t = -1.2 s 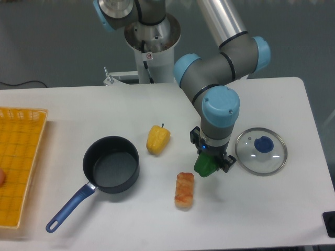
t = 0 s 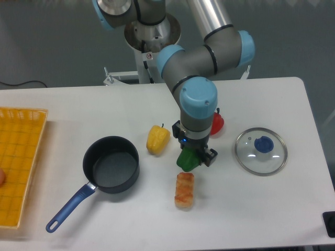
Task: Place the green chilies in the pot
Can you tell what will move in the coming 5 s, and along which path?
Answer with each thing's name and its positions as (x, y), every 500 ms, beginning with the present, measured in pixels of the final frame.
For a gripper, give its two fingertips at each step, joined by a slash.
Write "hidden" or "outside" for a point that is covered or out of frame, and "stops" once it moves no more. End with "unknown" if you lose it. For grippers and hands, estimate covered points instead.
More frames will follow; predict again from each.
green bell pepper: (189, 157) (160, 159) (123, 164) (104, 166) (103, 164) (108, 165) (110, 165) (115, 165) (117, 167) (113, 172) (113, 172)
gripper: (195, 158)/(191, 154) (169, 160)/(165, 156) (128, 166)/(124, 163) (107, 166)/(103, 163) (110, 164)/(106, 160) (114, 165)/(110, 160) (120, 166)/(111, 158) (125, 169)/(110, 155) (126, 170)/(107, 152) (127, 171)/(108, 154) (147, 174)/(129, 154)

